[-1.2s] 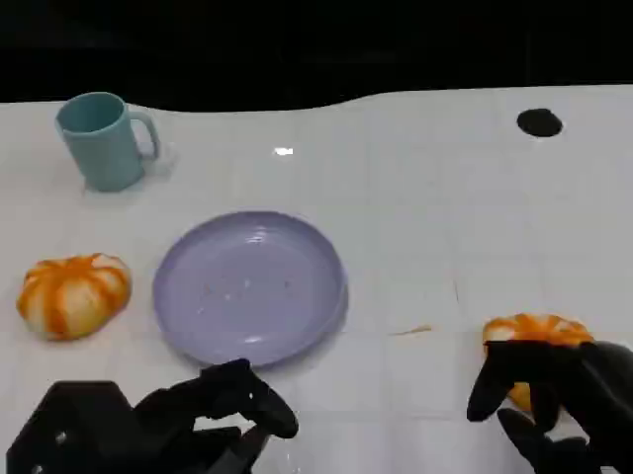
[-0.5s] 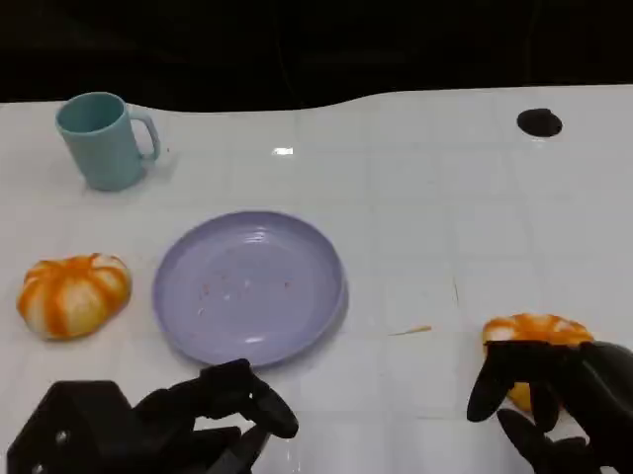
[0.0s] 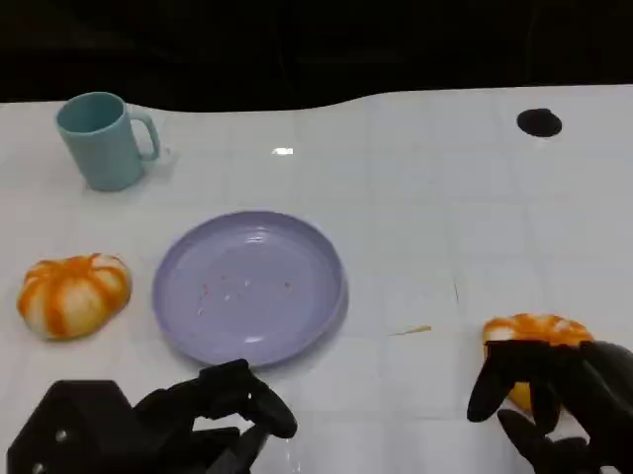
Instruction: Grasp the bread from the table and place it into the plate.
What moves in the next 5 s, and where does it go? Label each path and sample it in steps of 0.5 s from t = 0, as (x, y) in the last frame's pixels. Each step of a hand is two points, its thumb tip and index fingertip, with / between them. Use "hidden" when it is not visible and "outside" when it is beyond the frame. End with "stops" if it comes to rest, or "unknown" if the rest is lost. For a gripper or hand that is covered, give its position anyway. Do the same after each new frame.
orange-striped bread roll: (540, 361) (540, 361) (540, 361) (540, 361) (539, 360) (531, 352) (519, 334) (510, 322) (449, 299) (370, 282) (291, 267)
left black robot hand: (262, 429)/(290, 432) (261, 429)/(289, 431) (261, 429)/(289, 431) (261, 430)/(290, 432) (266, 429)/(293, 432) (268, 426)/(296, 429) (270, 426)/(298, 429) (272, 427)/(300, 431) (273, 425)/(301, 428) (282, 429)/(310, 432) (293, 435)/(321, 437)
right black robot hand: (501, 413)/(475, 416) (501, 408)/(466, 379) (519, 408)/(485, 343) (530, 423)/(500, 317) (528, 422)/(506, 332) (515, 399)/(498, 319) (495, 371)/(485, 309) (488, 360)/(476, 305) (426, 339)/(417, 284) (350, 320)/(338, 267) (273, 302)/(258, 252)

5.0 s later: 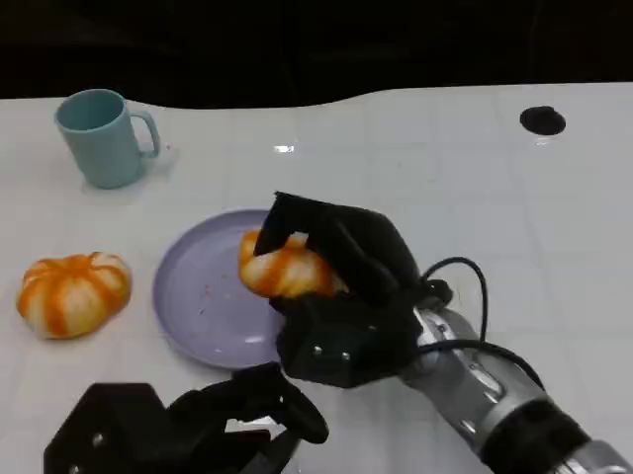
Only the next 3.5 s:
orange-striped bread roll: (291, 267) (266, 281) (268, 303) (269, 308) stops
left black robot hand: (293, 435)/(321, 437) (298, 437)/(327, 440) (292, 434)/(320, 436) (288, 430)/(316, 433) (285, 428)/(314, 431) (281, 427)/(310, 430) (271, 425)/(299, 428) (261, 429)/(290, 432)
right black robot hand: (273, 302)/(258, 252) (260, 315)/(230, 241) (258, 324)/(232, 235) (309, 345)/(280, 254) (388, 361)/(358, 303) (477, 372)/(449, 380) (509, 403)/(482, 410) (510, 401)/(484, 408)

